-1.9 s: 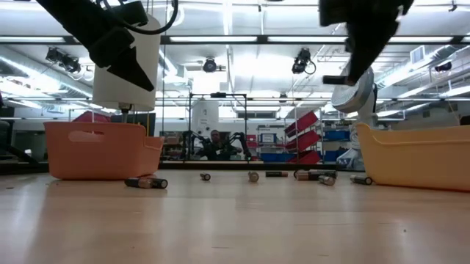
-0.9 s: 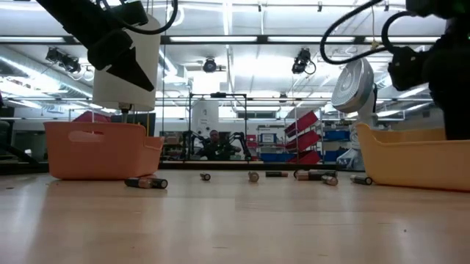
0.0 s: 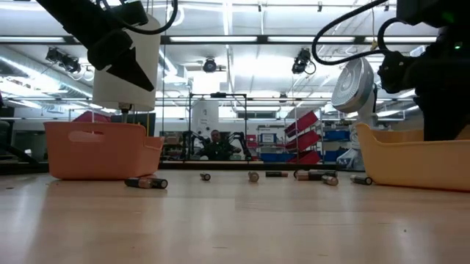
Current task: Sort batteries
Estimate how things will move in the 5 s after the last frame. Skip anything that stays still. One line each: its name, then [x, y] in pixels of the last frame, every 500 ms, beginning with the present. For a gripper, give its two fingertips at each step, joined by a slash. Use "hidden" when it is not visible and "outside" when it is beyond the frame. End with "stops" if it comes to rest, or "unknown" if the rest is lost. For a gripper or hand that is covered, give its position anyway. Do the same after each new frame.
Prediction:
robot's right gripper: [430, 156]/[431, 157] [434, 174]/[435, 174] [433, 173]/[435, 173] [432, 158]/[434, 158] [364, 82]/[366, 85] [291, 53]/[290, 56] [276, 101]/[276, 103] [295, 152]/[294, 151] [301, 172]/[299, 168] [308, 176]/[306, 173] [310, 176]/[308, 174]

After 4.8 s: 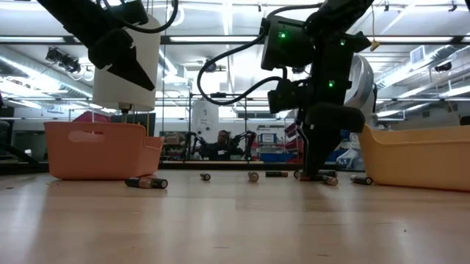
black and copper battery: [311, 177] [311, 177] [311, 177] [311, 177] [311, 177] [311, 177] [311, 177] [311, 177] [301, 163] [290, 148] [287, 125]
robot's right gripper: [310, 176]/[308, 174] [308, 175]/[305, 173] [300, 173]/[298, 171] [298, 164]/[294, 161] [298, 164]/[294, 161] [310, 176]/[306, 172] [304, 176]/[300, 172] [303, 178]/[300, 175] [304, 181]/[303, 179] [290, 170]/[289, 169] [274, 126]/[274, 126]

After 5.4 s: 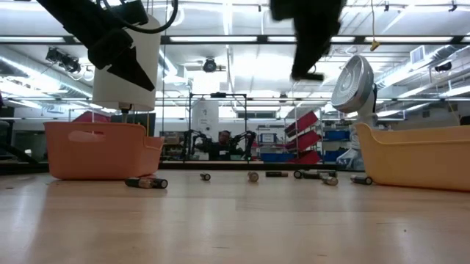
black and copper battery: [308, 77] [402, 90] [427, 143] hidden hidden hidden hidden hidden hidden hidden hidden
black and silver battery: [361, 180] [361, 180] [361, 180] [361, 180] [361, 180] [360, 180] [353, 180] [351, 180] stops
robot's left gripper: [151, 87]/[152, 88] [152, 87]/[152, 88] [152, 87]/[152, 88] [152, 87]/[152, 88] [152, 87]/[152, 88] [152, 87]/[152, 88] [152, 87]/[152, 88] [152, 87]/[152, 88] [186, 66]/[184, 65] [184, 91]/[180, 91] [162, 88]/[158, 88]
robot's right gripper: [297, 76]/[297, 77] [385, 94]/[385, 95] [408, 146]/[409, 146] [411, 165]/[413, 166] [409, 164]/[411, 166] [408, 164]/[413, 166] [411, 146]/[415, 148] [363, 81]/[365, 84] [345, 75]/[346, 79] [294, 82]/[295, 84] [268, 107]/[269, 107]

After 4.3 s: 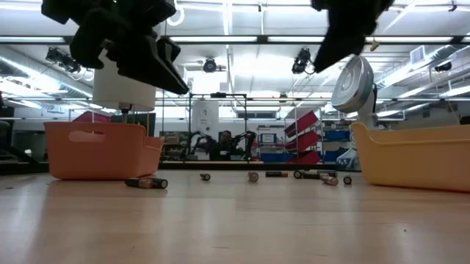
black and copper battery: [277, 174] [277, 174] [277, 174] [277, 174] [277, 174] [277, 174] [277, 174] [276, 173] [272, 172] [314, 130] [355, 88]
robot's left gripper: [187, 91]/[183, 91] [169, 87]/[165, 86] [153, 92]/[148, 92] [138, 105]/[134, 106] [137, 107]/[133, 109] stops
robot's right gripper: [315, 68]/[316, 71] [279, 102]/[280, 103] [262, 123]/[263, 122] [270, 154]/[271, 152] [274, 162]/[275, 159] [278, 174]/[279, 170] [277, 178]/[278, 176] [277, 177]/[277, 177] [272, 172]/[272, 172] [275, 127]/[275, 127] [357, 88]/[357, 88]

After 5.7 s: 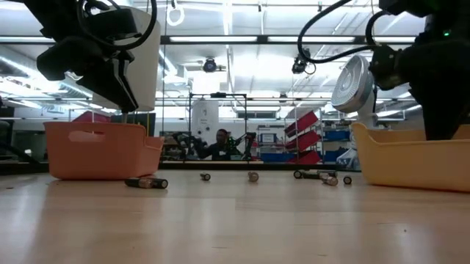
robot's right gripper: [436, 150]/[437, 150] [430, 150]/[432, 151] [397, 106]/[398, 107] [333, 83]/[333, 83] [305, 91]/[305, 91] [304, 127]/[306, 127] [311, 150]/[313, 149] [311, 151]/[313, 150] [312, 151]/[313, 150] [312, 159]/[316, 158] [313, 163]/[318, 160]

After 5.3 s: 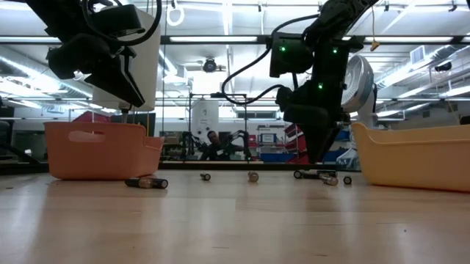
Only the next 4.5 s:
black and copper battery: [323, 174] [323, 174] [323, 174] [323, 173] [321, 154] [318, 123] [338, 87] [397, 89] [424, 113] hidden
robot's right gripper: [312, 162]/[318, 160] [316, 175]/[324, 172] [316, 178]/[324, 176] [319, 178]/[320, 177] [317, 169]/[318, 168] [310, 135]/[311, 135] [336, 88]/[337, 89] [396, 83]/[396, 84] [418, 115]/[418, 116] [419, 165]/[420, 165]

